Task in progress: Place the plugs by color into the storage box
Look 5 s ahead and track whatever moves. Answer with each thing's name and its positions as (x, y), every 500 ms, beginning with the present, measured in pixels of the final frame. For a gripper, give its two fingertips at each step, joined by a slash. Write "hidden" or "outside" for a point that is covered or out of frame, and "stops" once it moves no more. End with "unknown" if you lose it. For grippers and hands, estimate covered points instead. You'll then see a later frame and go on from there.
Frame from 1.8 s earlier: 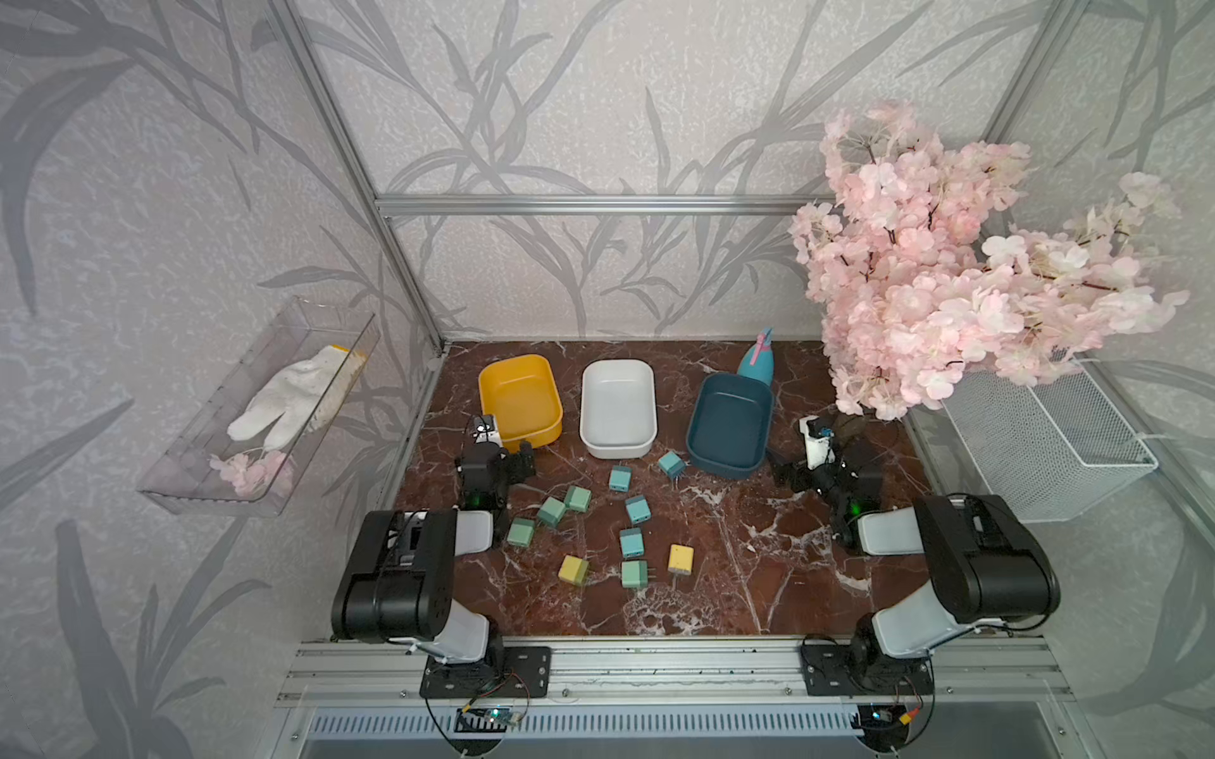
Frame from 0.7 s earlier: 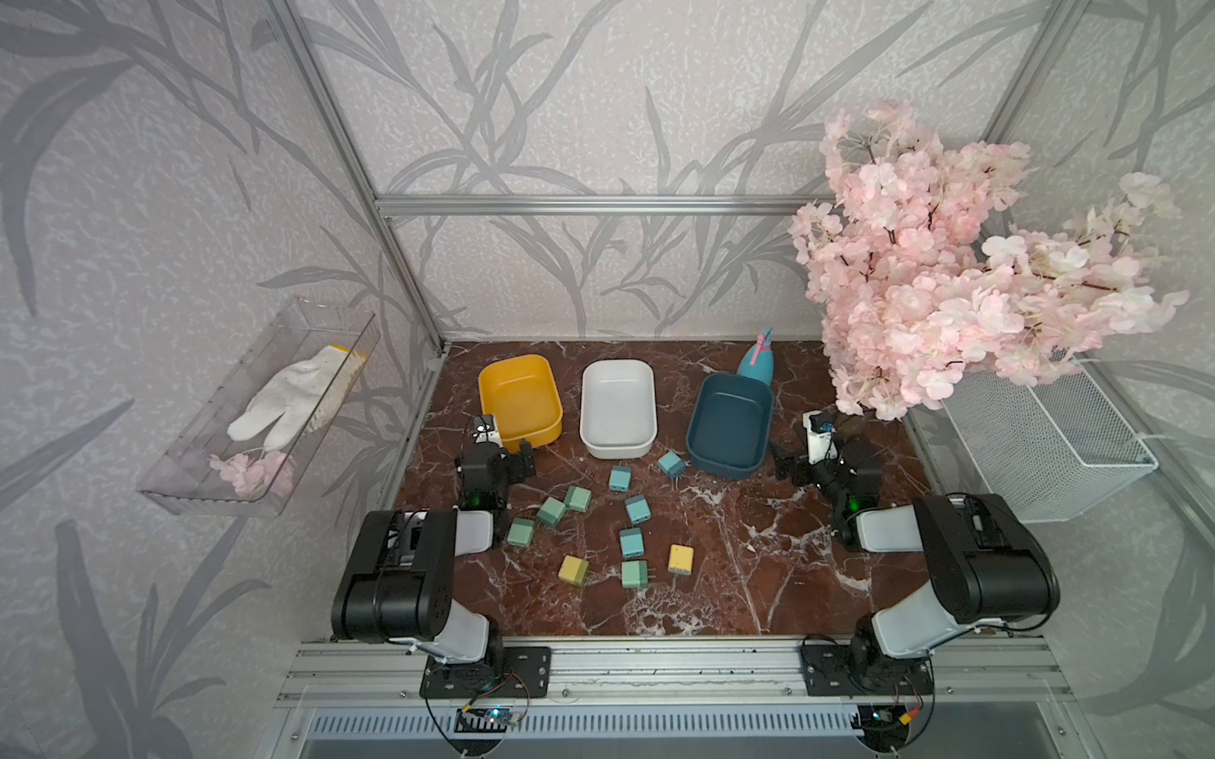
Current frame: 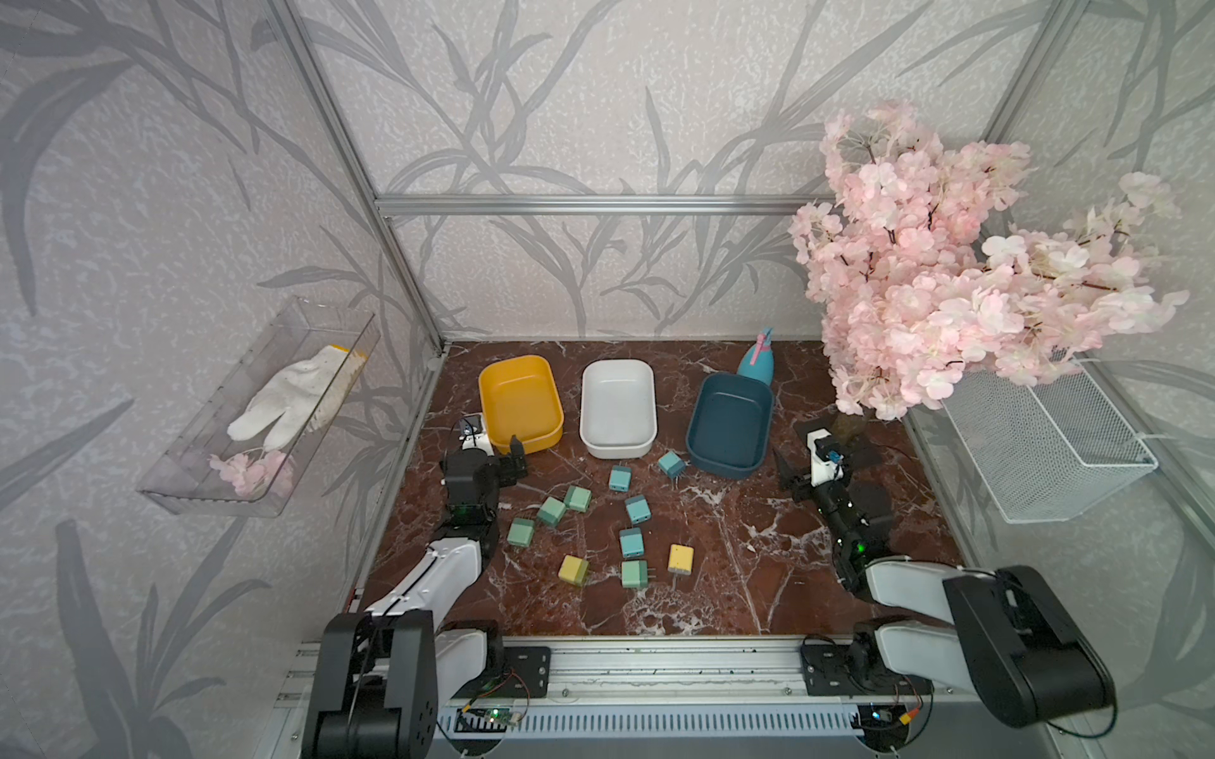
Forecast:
robot's left gripper: (464, 447)/(513, 439) (481, 447)/(524, 440) (536, 434)/(577, 434) (533, 449)/(578, 462) (534, 459)/(578, 476) (535, 460)/(579, 476) (537, 460)/(580, 476) (540, 461)/(582, 477) (548, 463)/(588, 479) (554, 466)/(592, 481) (562, 474)/(599, 490)
robot's right gripper: (775, 449)/(815, 435) (758, 440)/(793, 427) (710, 553)/(740, 538) (683, 584)/(716, 579) (652, 570)/(685, 570) (660, 570)/(691, 570) (666, 566)/(687, 568) (681, 558)/(703, 556) (715, 451)/(736, 451) (705, 431)/(724, 430) (707, 439)/(726, 438)

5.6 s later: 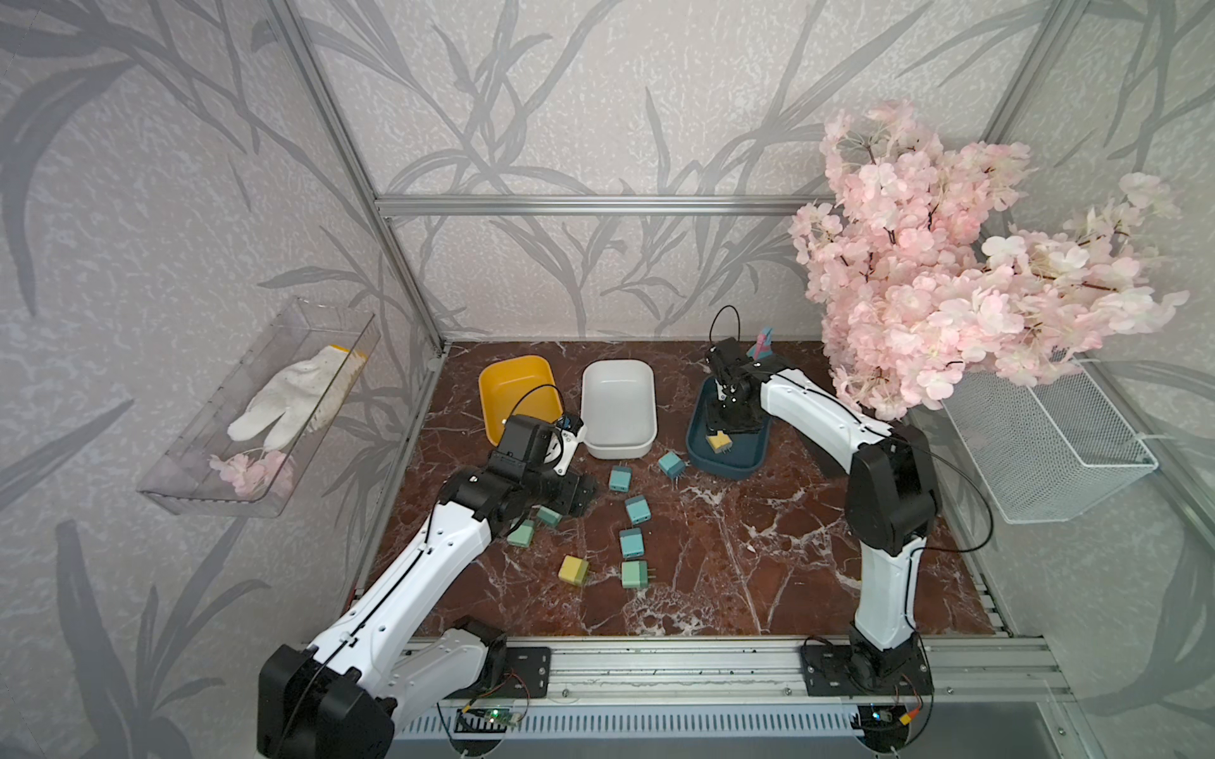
blue plug: (638, 510) (638, 510) (638, 510) (638, 510) (638, 510) hidden hidden (617, 423) (620, 432) stops
robot's left gripper: (563, 472)/(598, 487) (568, 487)/(600, 498) (602, 493)/(638, 497) (618, 505)/(650, 501) (625, 509)/(643, 508) (624, 495)/(643, 496) (618, 409)/(637, 410) (608, 418)/(625, 420) (605, 421)/(629, 423) (584, 388)/(612, 389) (501, 466)/(528, 460)
robot's right gripper: (707, 429)/(731, 428) (692, 436)/(718, 431) (738, 446)/(766, 441) (738, 449)/(765, 445) (736, 454)/(762, 450) (730, 451)/(757, 447) (729, 442)/(756, 438) (724, 448)/(750, 444) (718, 453)/(745, 449) (680, 481)/(700, 466) (594, 582)/(603, 552)

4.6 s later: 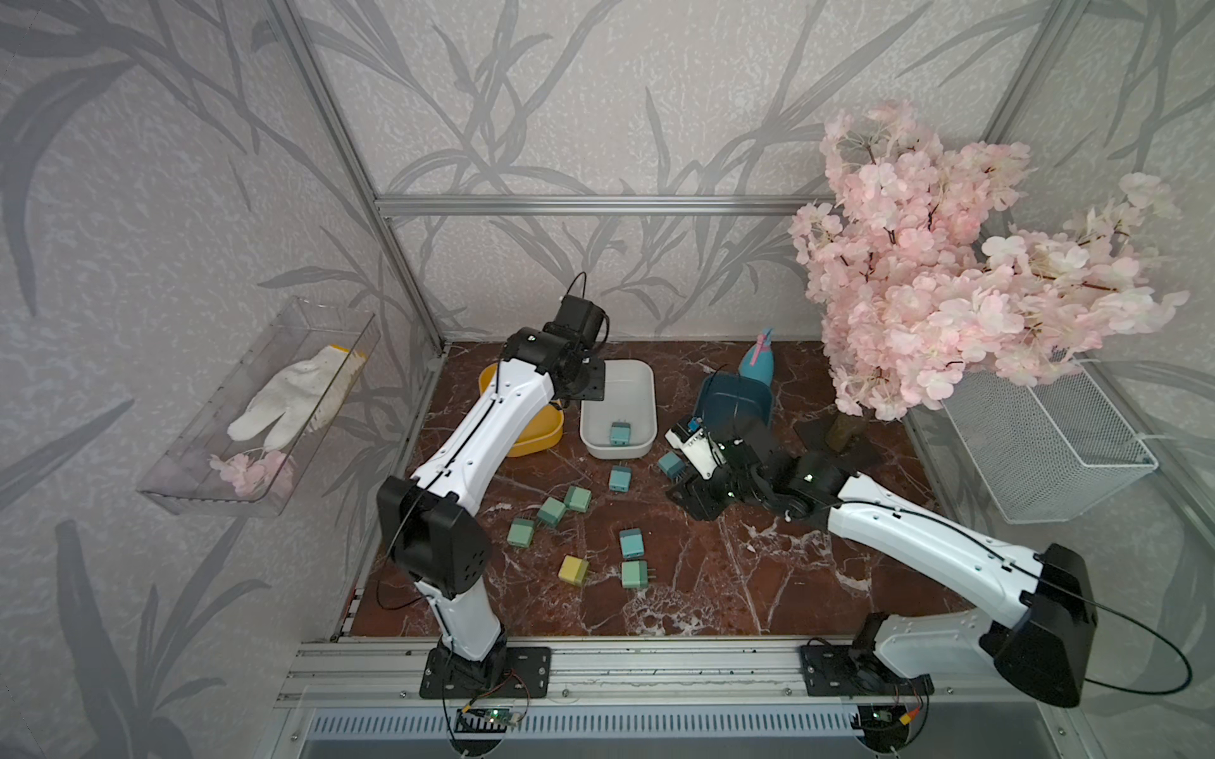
robot's left gripper: (565, 386)/(593, 386) (490, 470)/(517, 462) (478, 469)/(504, 459) (483, 465)/(508, 455) (487, 465)/(511, 454) (490, 466)/(513, 455) (493, 463)/(515, 452) (535, 458)/(560, 454) (591, 459)/(617, 460) (605, 458)/(630, 460) (604, 459)/(630, 461)
robot's right gripper: (664, 497)/(681, 479) (580, 596)/(588, 565) (552, 595)/(562, 565) (558, 587)/(571, 556) (561, 579)/(576, 549) (559, 581)/(573, 556) (567, 561)/(579, 541) (637, 456)/(654, 443) (704, 428)/(722, 421) (726, 430)/(743, 427) (728, 426)/(747, 424)

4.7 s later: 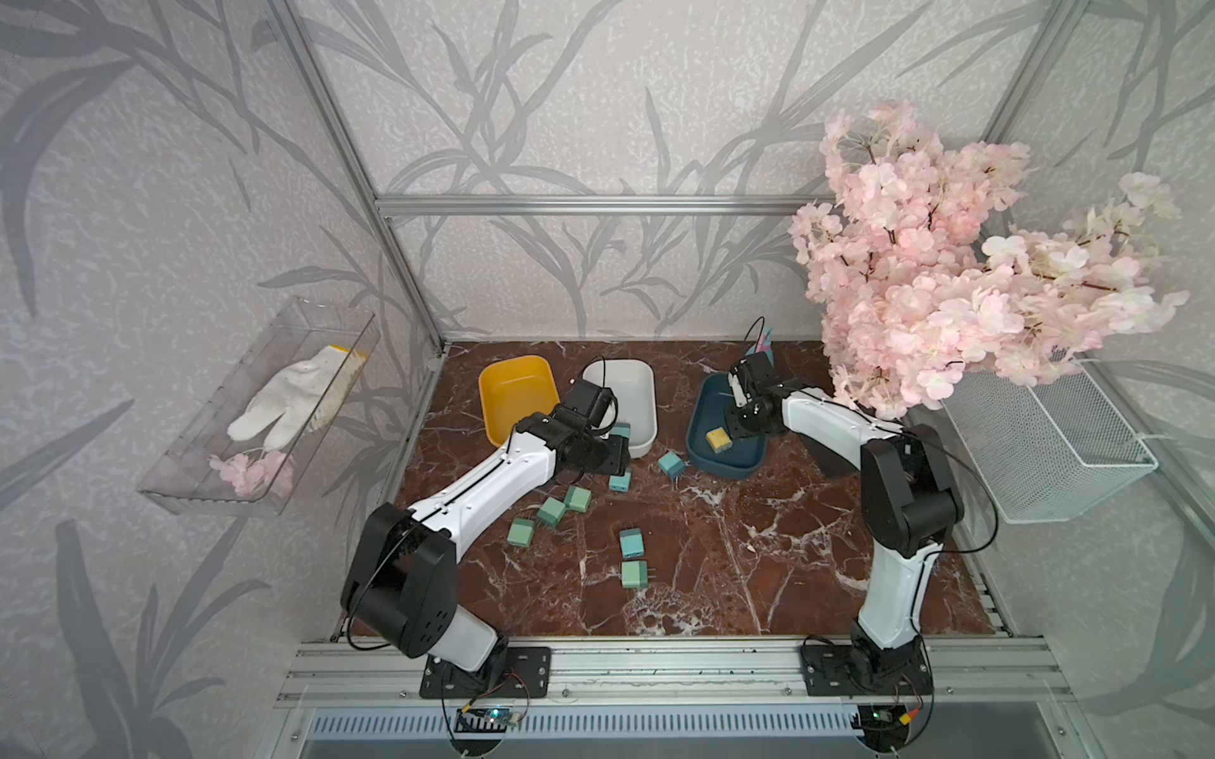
robot's left gripper: (604, 458)/(630, 460) (604, 459)/(629, 461) (598, 455)/(623, 457) (578, 452)/(603, 457) (578, 475)/(601, 479) (592, 481)/(619, 486) (607, 473)/(633, 477) (609, 479)/(633, 484) (612, 480)/(630, 484) (614, 485)/(633, 489) (615, 459)/(634, 464)
robot's right gripper: (727, 426)/(744, 424) (729, 428)/(748, 425) (725, 421)/(750, 418) (712, 407)/(738, 403) (688, 412)/(714, 405) (686, 433)/(713, 426) (685, 436)/(712, 428) (682, 443)/(708, 435) (679, 445)/(706, 437) (686, 444)/(712, 437) (689, 439)/(715, 433)

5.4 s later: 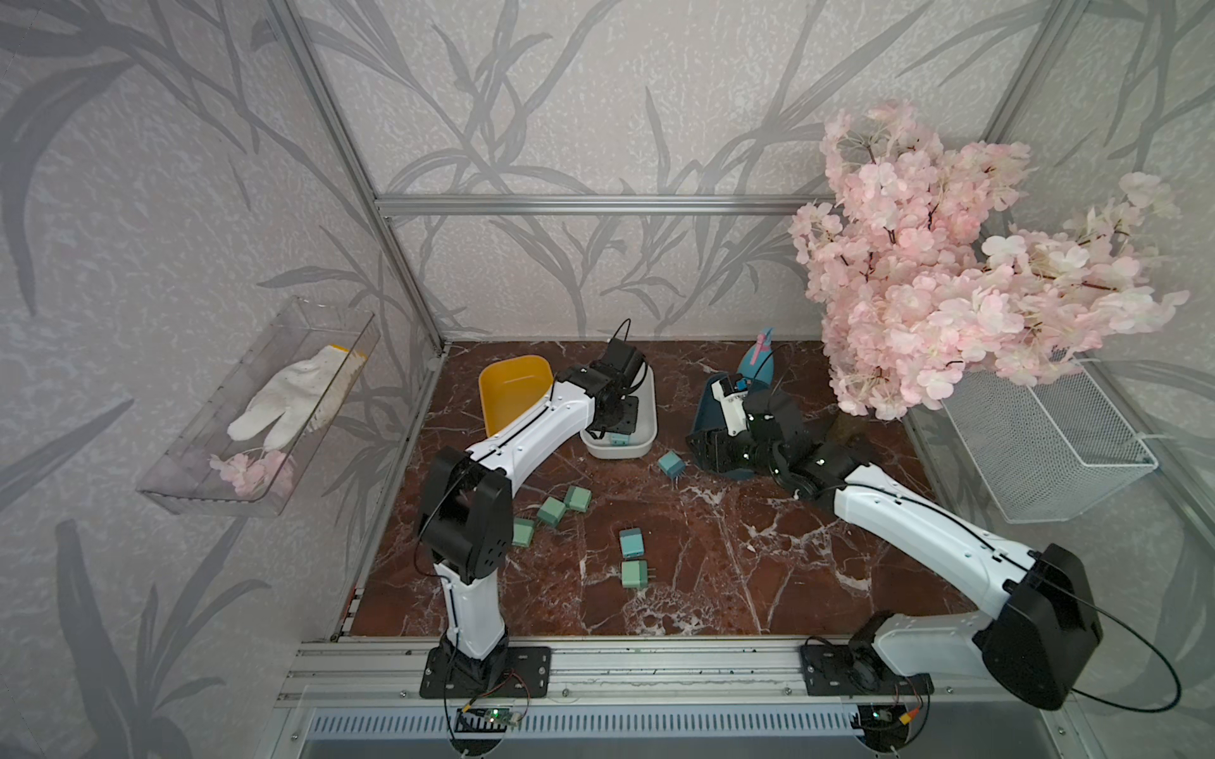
robot's left gripper: (605, 418)/(624, 420) (608, 406)/(625, 409) (609, 406)/(627, 410) (607, 404)/(632, 409) (606, 392)/(631, 395) (578, 419)/(606, 423) (564, 443)/(592, 448) stops
robot's right gripper: (685, 440)/(711, 433) (676, 448)/(702, 441) (675, 450)/(701, 441) (677, 452)/(703, 443) (685, 451)/(711, 442) (677, 453)/(702, 440) (658, 463)/(684, 450) (654, 473)/(679, 460) (651, 469)/(677, 456) (652, 475)/(675, 462) (655, 473)/(672, 465)

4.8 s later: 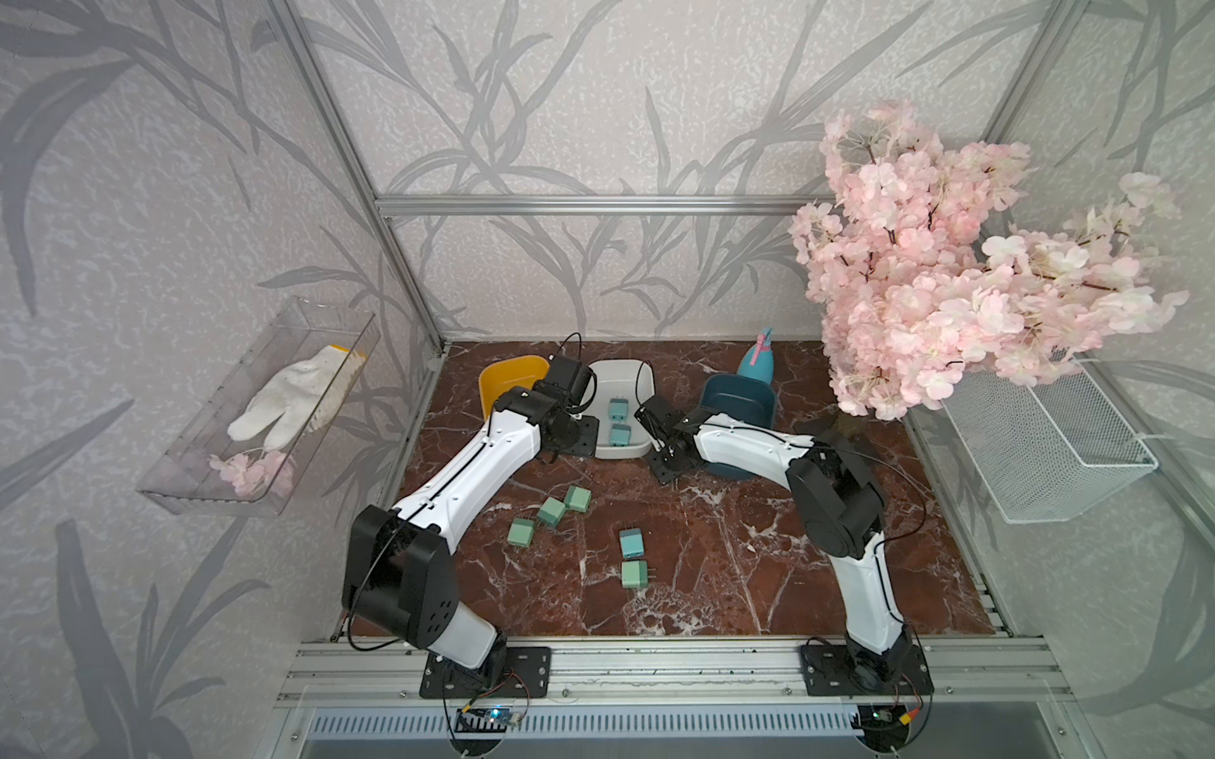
robot's left gripper: (563, 439)/(591, 441) (563, 438)/(591, 441) (559, 436)/(588, 438) (543, 437)/(573, 439) (541, 438)/(570, 438) (542, 439)/(570, 438) (544, 441)/(572, 439) (544, 444)/(572, 442) (540, 470)/(569, 466) (544, 508)/(572, 499) (564, 507)/(588, 496)
robot's right gripper: (654, 474)/(672, 464) (658, 476)/(674, 467) (655, 474)/(673, 464) (623, 424)/(640, 414) (614, 414)/(631, 405) (623, 426)/(644, 414) (620, 419)/(642, 407) (615, 414)/(639, 401) (637, 451)/(663, 440) (653, 480)/(679, 469) (661, 478)/(687, 468)

